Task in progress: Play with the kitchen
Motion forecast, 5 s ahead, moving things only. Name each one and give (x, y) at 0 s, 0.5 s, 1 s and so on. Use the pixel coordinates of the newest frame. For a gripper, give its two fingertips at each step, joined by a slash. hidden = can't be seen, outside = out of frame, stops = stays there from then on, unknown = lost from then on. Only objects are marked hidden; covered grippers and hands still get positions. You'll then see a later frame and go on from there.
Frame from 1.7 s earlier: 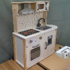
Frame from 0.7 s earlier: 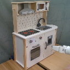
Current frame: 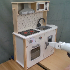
gripper: (49, 42)/(53, 42) (48, 39)/(53, 39) (48, 36)/(53, 36) (49, 33)/(53, 33) (49, 31)/(53, 30) (49, 27)/(53, 26) (48, 23)/(52, 22) (47, 19)/(51, 19) (46, 17)/(50, 16) (44, 14)/(49, 14) (43, 11)/(48, 11)

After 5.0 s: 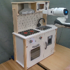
gripper: (43, 11)/(48, 11) (42, 9)/(47, 9) (41, 8)/(46, 8) (41, 8)/(45, 7) (39, 8)/(43, 7) (38, 8)/(42, 8) (36, 8)/(40, 8) (36, 7)/(41, 7) (38, 7)/(42, 8) (40, 8)/(44, 8) (42, 9)/(46, 10)

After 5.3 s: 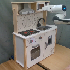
gripper: (43, 10)/(47, 11) (44, 11)/(48, 12) (45, 12)/(49, 14) (45, 13)/(49, 16) (44, 14)/(48, 18) (43, 15)/(47, 19) (43, 15)/(47, 19) (42, 14)/(46, 19) (41, 15)/(44, 20) (42, 16)/(44, 21) (42, 19)/(44, 24)

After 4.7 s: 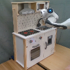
gripper: (42, 17)/(44, 22) (42, 20)/(44, 25) (43, 23)/(44, 27) (43, 24)/(45, 28) (43, 25)/(44, 28) (43, 26)/(43, 29) (43, 27)/(43, 30) (42, 28)/(43, 31) (42, 27)/(42, 30) (41, 24)/(42, 27) (41, 21)/(42, 24)

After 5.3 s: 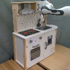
gripper: (40, 19)/(42, 22) (40, 19)/(42, 22) (41, 19)/(43, 23) (41, 18)/(44, 23) (42, 18)/(45, 22) (42, 17)/(46, 22) (42, 16)/(46, 21) (42, 17)/(46, 22) (41, 19)/(46, 24) (39, 20)/(44, 24) (38, 22)/(43, 25)

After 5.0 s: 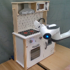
gripper: (38, 22)/(43, 25) (37, 24)/(42, 27) (37, 27)/(42, 29) (37, 30)/(41, 32) (36, 32)/(41, 34) (36, 34)/(40, 35) (35, 36)/(39, 37) (36, 38)/(39, 40) (36, 39)/(39, 42) (36, 39)/(38, 41) (35, 40)/(38, 42)

